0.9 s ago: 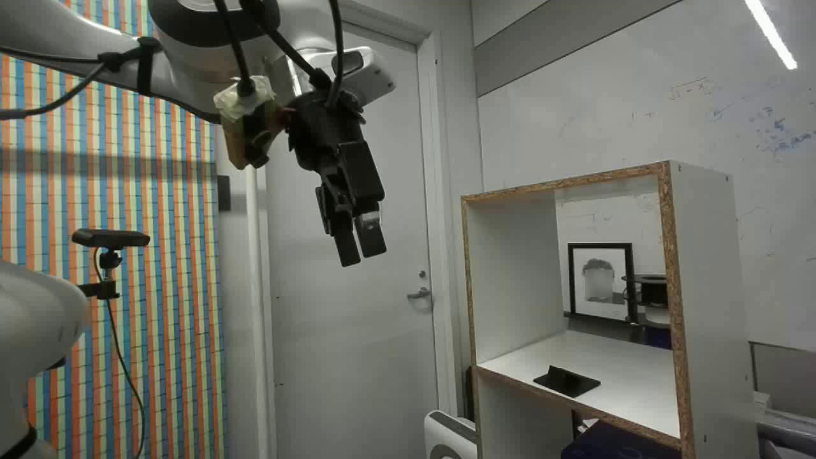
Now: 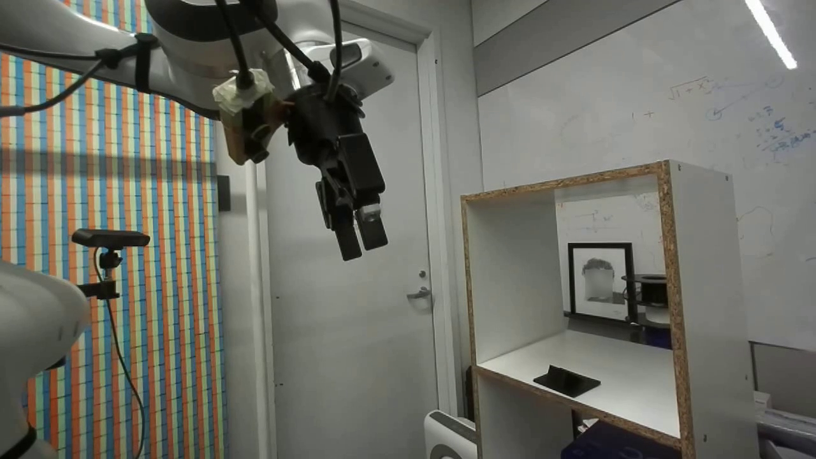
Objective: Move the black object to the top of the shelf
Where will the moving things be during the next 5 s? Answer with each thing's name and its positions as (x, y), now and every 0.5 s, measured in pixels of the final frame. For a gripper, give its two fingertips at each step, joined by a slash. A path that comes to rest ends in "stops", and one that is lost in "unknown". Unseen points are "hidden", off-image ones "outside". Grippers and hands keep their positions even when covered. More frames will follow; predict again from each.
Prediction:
black flat stand with raised tab: (566, 380) (566, 380) (566, 380) (566, 380) (566, 380) (566, 380) (566, 380) (566, 380) (565, 379) (572, 389) (582, 402)
gripper: (380, 246)/(356, 259) (380, 246)/(356, 258) (393, 245)/(367, 258) (473, 244)/(434, 250) (495, 321)/(449, 303) (527, 352)/(476, 329) (559, 358)/(507, 337) (572, 368)/(524, 346) (575, 387)/(540, 368) (576, 388)/(559, 378) (584, 411)/(563, 402)

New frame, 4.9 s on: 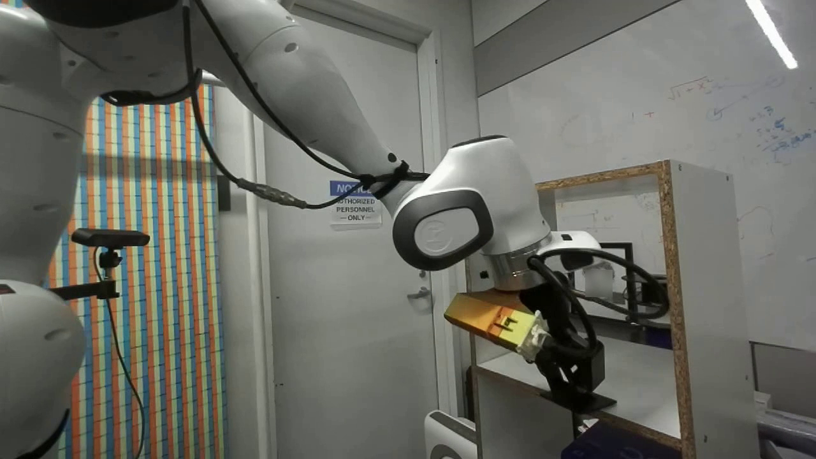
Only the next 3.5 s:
black flat stand with raised tab: (578, 398) (585, 383) (552, 241) (510, 111) (533, 87) (572, 143) (591, 170) (592, 171)
gripper: (582, 402)/(562, 393) (604, 404)/(580, 398) (587, 261)/(566, 264) (510, 110)/(495, 117) (537, 88)/(521, 93) (586, 142)/(569, 144) (609, 157)/(574, 159) (580, 146)/(532, 152)

